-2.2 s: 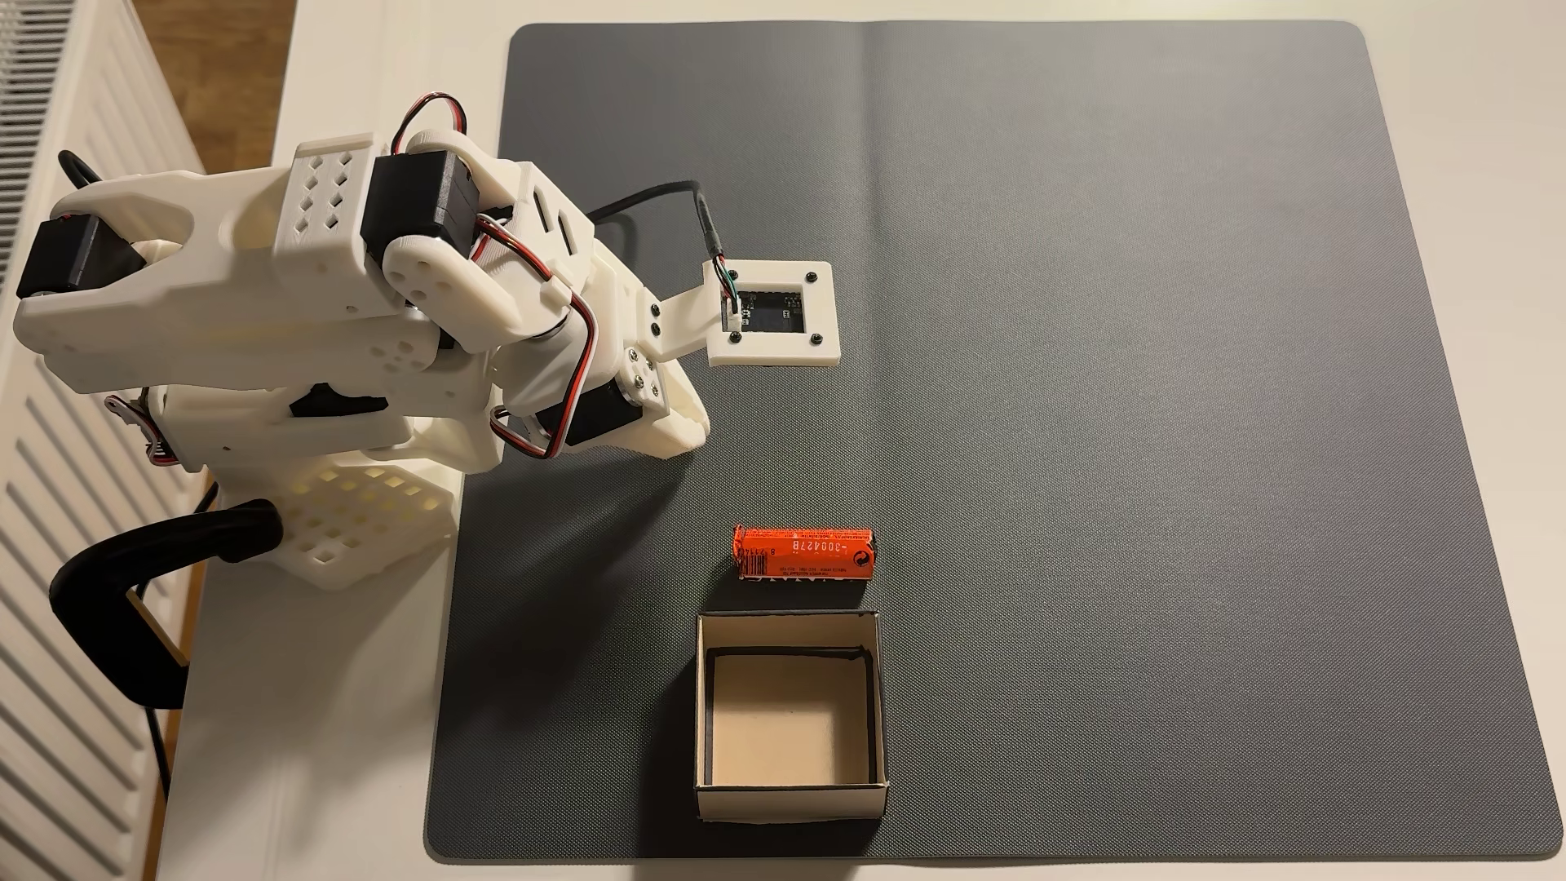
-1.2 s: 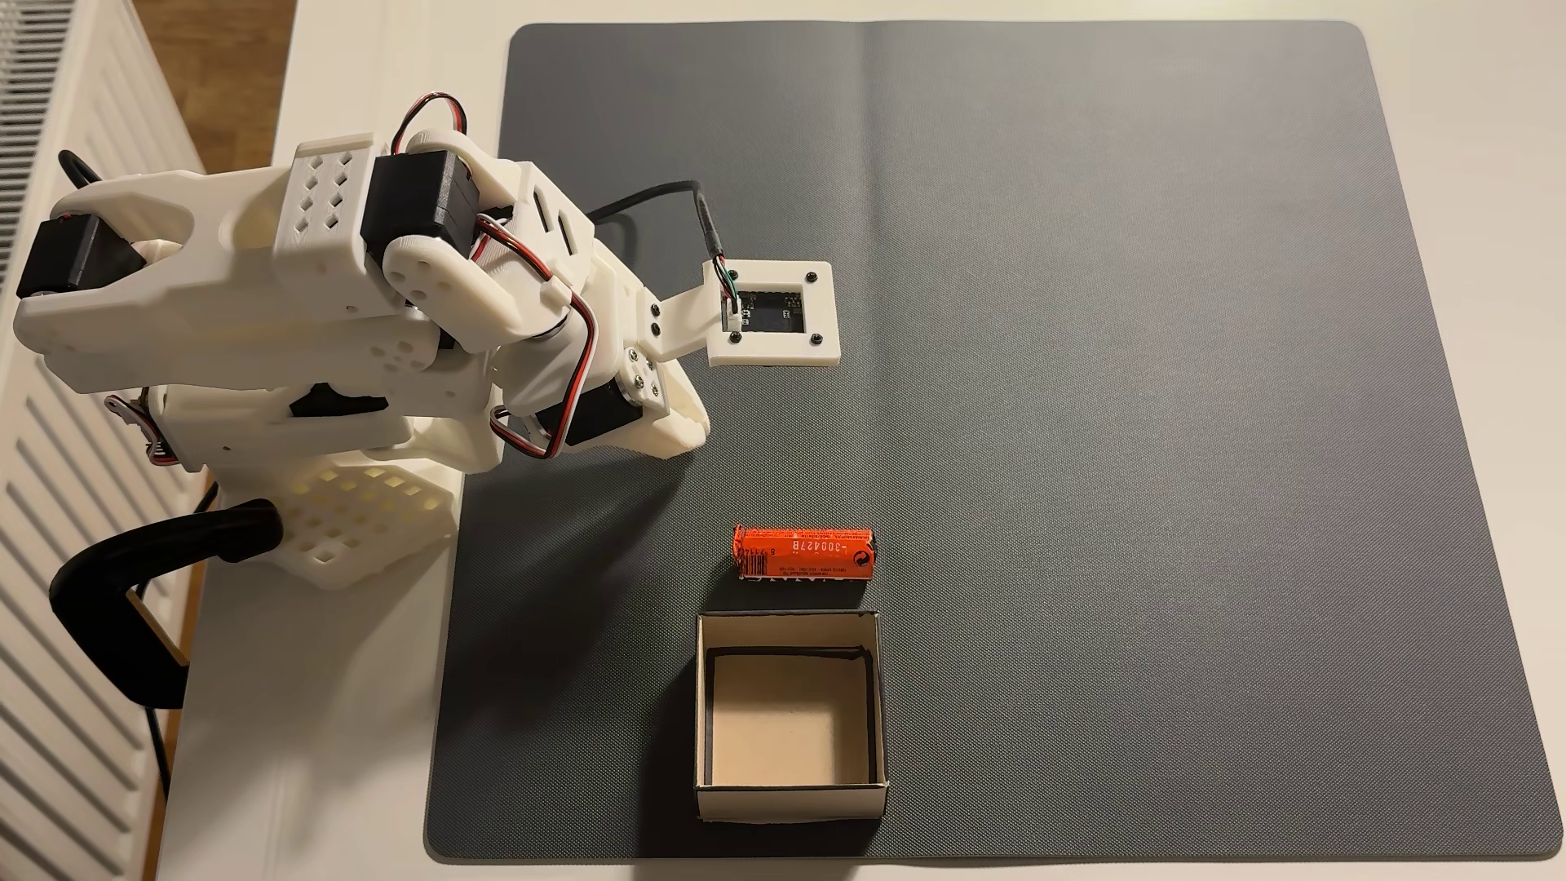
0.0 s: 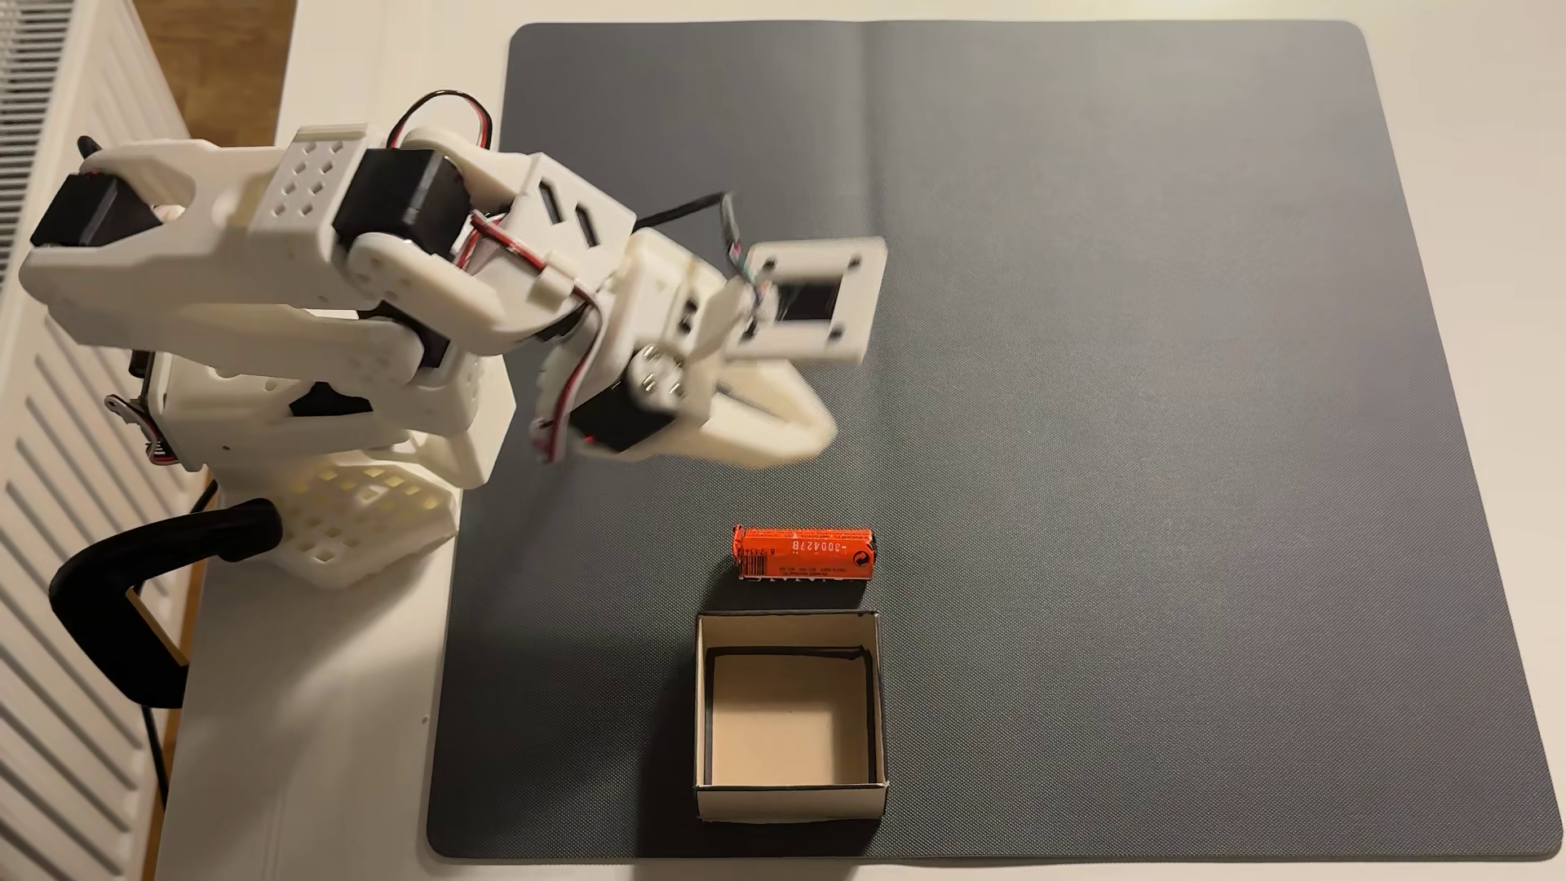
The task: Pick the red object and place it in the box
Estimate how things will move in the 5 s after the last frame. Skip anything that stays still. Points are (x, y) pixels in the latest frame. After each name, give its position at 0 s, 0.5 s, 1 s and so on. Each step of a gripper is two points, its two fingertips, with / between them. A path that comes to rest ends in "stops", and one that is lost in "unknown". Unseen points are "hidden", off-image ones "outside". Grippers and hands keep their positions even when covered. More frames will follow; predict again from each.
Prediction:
gripper: (853, 458)/(853, 458) (829, 516)/(791, 519) (852, 478)/(802, 480) (857, 513)/(805, 510) (854, 527)/(802, 522) (850, 541)/(796, 534) (846, 548)/(794, 540) (846, 549)/(803, 541) (839, 572)/(796, 566) (831, 590)/(786, 582) (838, 596)/(817, 592)

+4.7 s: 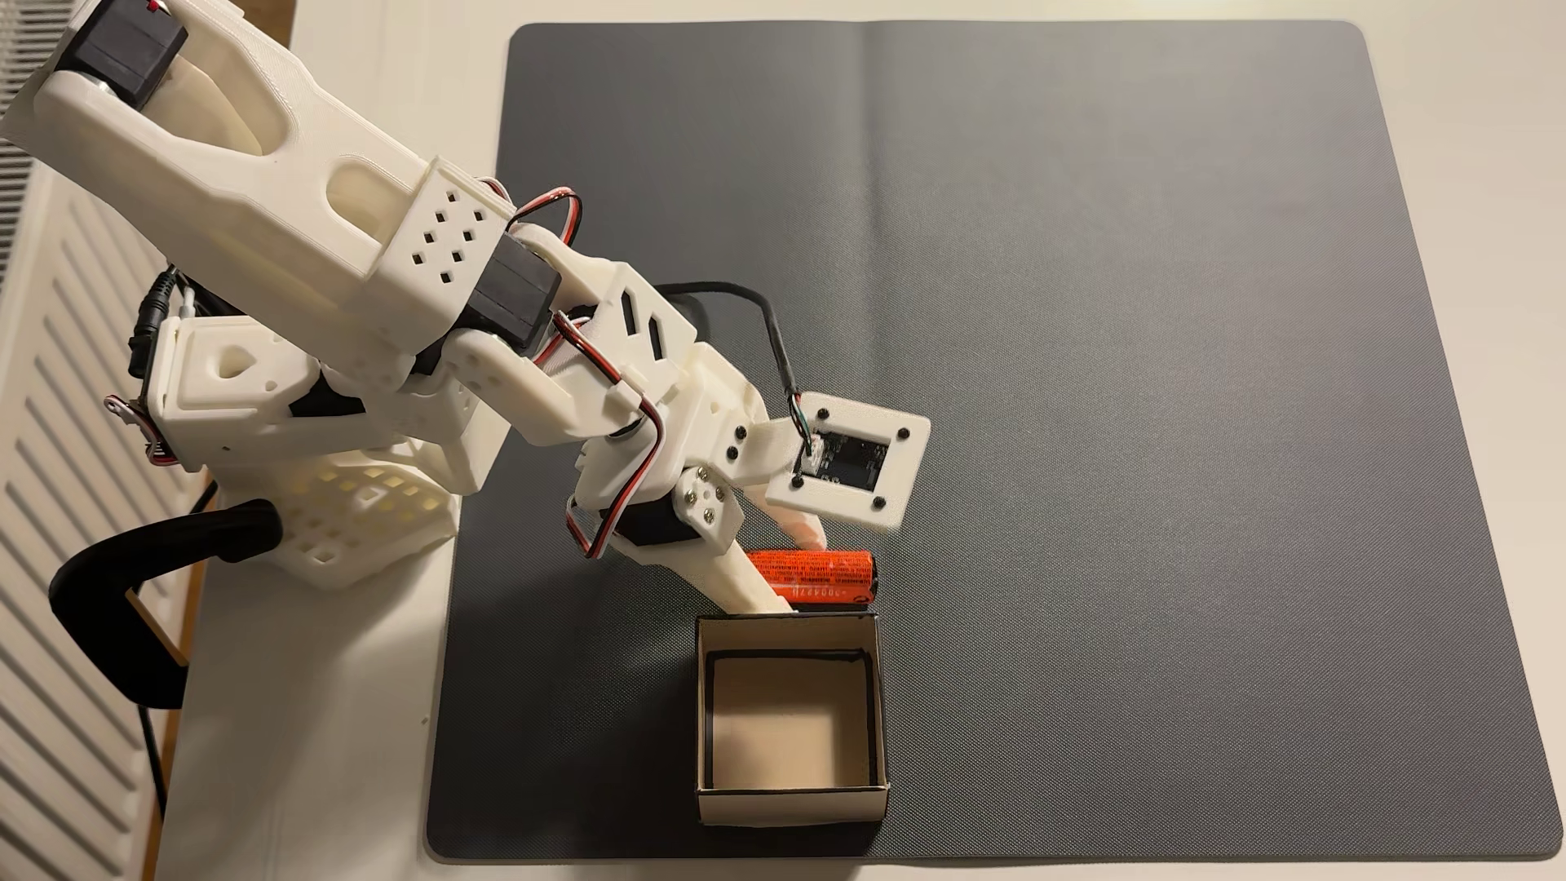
red cylindrical pack: (807, 578) (810, 562) (810, 518) (788, 540) (763, 619) (778, 680) (781, 708) stops
gripper: (838, 597)/(796, 588) (853, 591)/(832, 587) (866, 508)/(843, 502) (816, 587)/(797, 584) (776, 690)/(760, 682) (806, 672)/(787, 663) (815, 657)/(784, 642) (862, 397)/(855, 396) (818, 371)/(811, 372) (772, 463)/(765, 462) (748, 466)/(742, 466)

